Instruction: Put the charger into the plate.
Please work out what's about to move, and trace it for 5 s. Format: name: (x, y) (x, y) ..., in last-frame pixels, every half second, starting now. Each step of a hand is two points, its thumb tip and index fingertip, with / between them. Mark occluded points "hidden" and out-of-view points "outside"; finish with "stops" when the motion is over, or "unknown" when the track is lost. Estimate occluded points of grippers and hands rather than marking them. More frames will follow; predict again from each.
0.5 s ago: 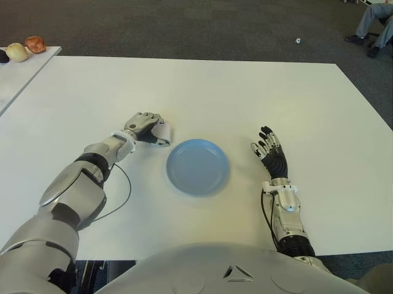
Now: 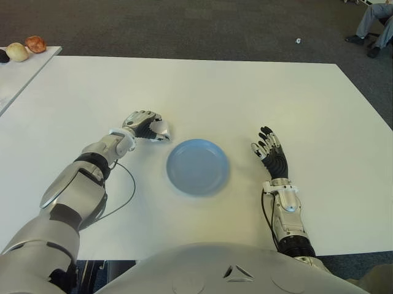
white charger: (160, 130) (160, 131) (161, 133) (166, 125) (174, 123) (186, 136) (197, 148) (205, 158) (209, 165) stops
left robot hand: (169, 139)/(161, 119) (169, 141)/(162, 120) (170, 142)/(163, 121) (175, 137)/(170, 114) (183, 137)/(180, 110) (194, 152)/(193, 122) (203, 165)/(205, 134) (211, 174)/(213, 145) (217, 179)/(218, 152) stops

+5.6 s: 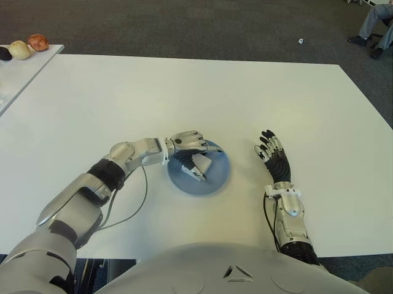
left robot hand: (205, 180)/(222, 151) (207, 176)/(223, 146) (195, 147)/(201, 117) (183, 124)/(180, 96) (169, 125)/(160, 106) (163, 124)/(151, 111) (162, 125)/(150, 114) (164, 131)/(153, 118) (170, 138)/(159, 121) stops

